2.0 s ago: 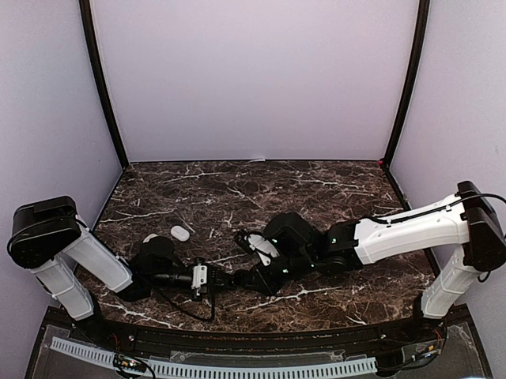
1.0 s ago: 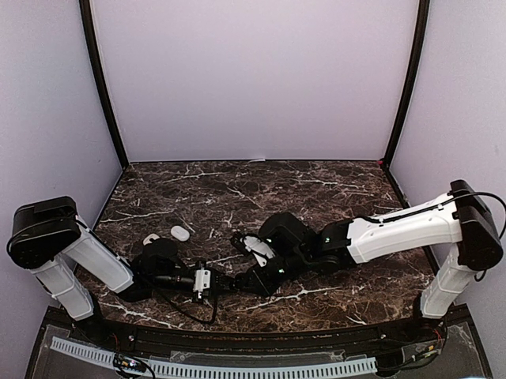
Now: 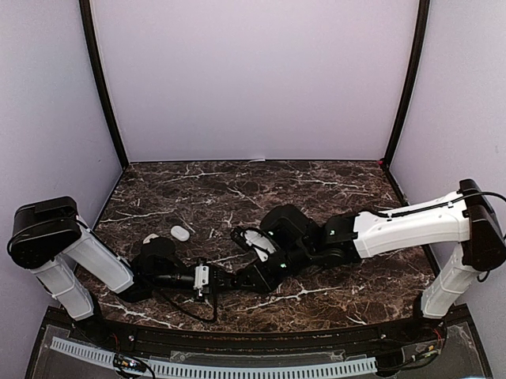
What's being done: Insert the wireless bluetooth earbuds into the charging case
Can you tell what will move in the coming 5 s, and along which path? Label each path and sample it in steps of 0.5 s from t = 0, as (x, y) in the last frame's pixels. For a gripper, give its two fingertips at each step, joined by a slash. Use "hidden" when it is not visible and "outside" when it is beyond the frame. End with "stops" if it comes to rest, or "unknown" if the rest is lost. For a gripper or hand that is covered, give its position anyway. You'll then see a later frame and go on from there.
black charging case: (243, 279) (243, 278) (244, 279) (245, 280) (238, 265) (224, 246) (219, 239) stops
black earbud: (242, 281) (243, 280) (244, 281) (248, 301) (251, 315) stops
robot's left gripper: (238, 278)/(238, 287) (239, 279)/(239, 288) (239, 280)/(239, 289) (239, 281)/(239, 290) (230, 262)/(231, 270) (219, 251)/(221, 259) (214, 244)/(217, 251) stops
robot's right gripper: (238, 285)/(247, 279) (243, 283)/(250, 278) (245, 281)/(248, 279) (242, 277)/(244, 276) (261, 285)/(265, 281) (276, 322)/(279, 307) (270, 324)/(270, 308) (255, 321)/(254, 306) (247, 318)/(246, 305) (253, 319)/(252, 307) (251, 317)/(250, 311)

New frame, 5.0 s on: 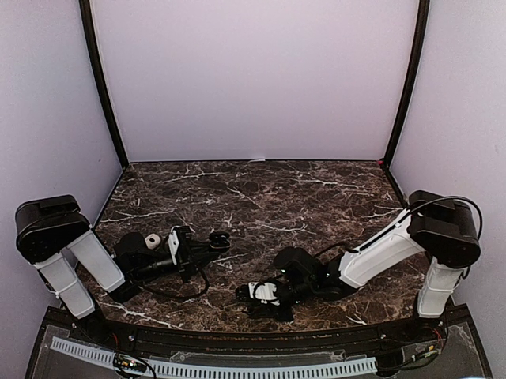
black charging case: (219, 241) (222, 247) (239, 262) (243, 270) (245, 275) (244, 278) (243, 279) stops
black earbud: (251, 315) (260, 315) (265, 294) (256, 289) (248, 286) (246, 286) (244, 285) (242, 285) (241, 285) stops
robot's left gripper: (214, 245)/(217, 253) (217, 251)/(219, 259) (233, 264)/(234, 273) (238, 277)/(238, 285) (238, 277)/(238, 286) (239, 279)/(238, 288) (238, 281)/(238, 289) stops
robot's right gripper: (251, 317)/(250, 311) (261, 317)/(260, 312) (265, 294)/(265, 290) (254, 284)/(254, 280) (248, 287)/(248, 282) (248, 287)/(248, 282) (245, 287)/(246, 283) (244, 288)/(245, 284) (242, 287)/(244, 283) (239, 284)/(241, 282) (238, 283)/(240, 280)

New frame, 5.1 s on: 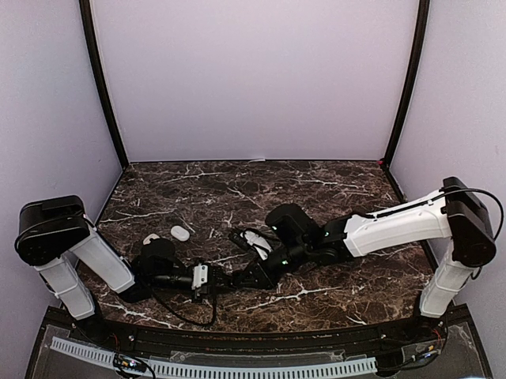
black charging case: (240, 278) (239, 279) (239, 275) (240, 273) (239, 274) (237, 264) (237, 250) (240, 240) (241, 233) stops
robot's left gripper: (235, 280)/(235, 289) (235, 283)/(235, 291) (236, 278)/(235, 287) (234, 273)/(234, 283) (234, 275)/(233, 284) (232, 265)/(232, 274) (243, 219)/(247, 221) (238, 236)/(243, 236) (217, 230)/(239, 228) (162, 201)/(186, 199) (117, 192)/(147, 193)
robot's right gripper: (238, 283)/(240, 280) (239, 286)/(241, 281) (244, 285)/(248, 275) (256, 260)/(259, 255) (248, 266)/(248, 265) (251, 264)/(251, 263) (284, 227)/(285, 226) (309, 221)/(310, 221) (315, 220)/(327, 214) (344, 190)/(374, 185) (366, 199)/(394, 194)

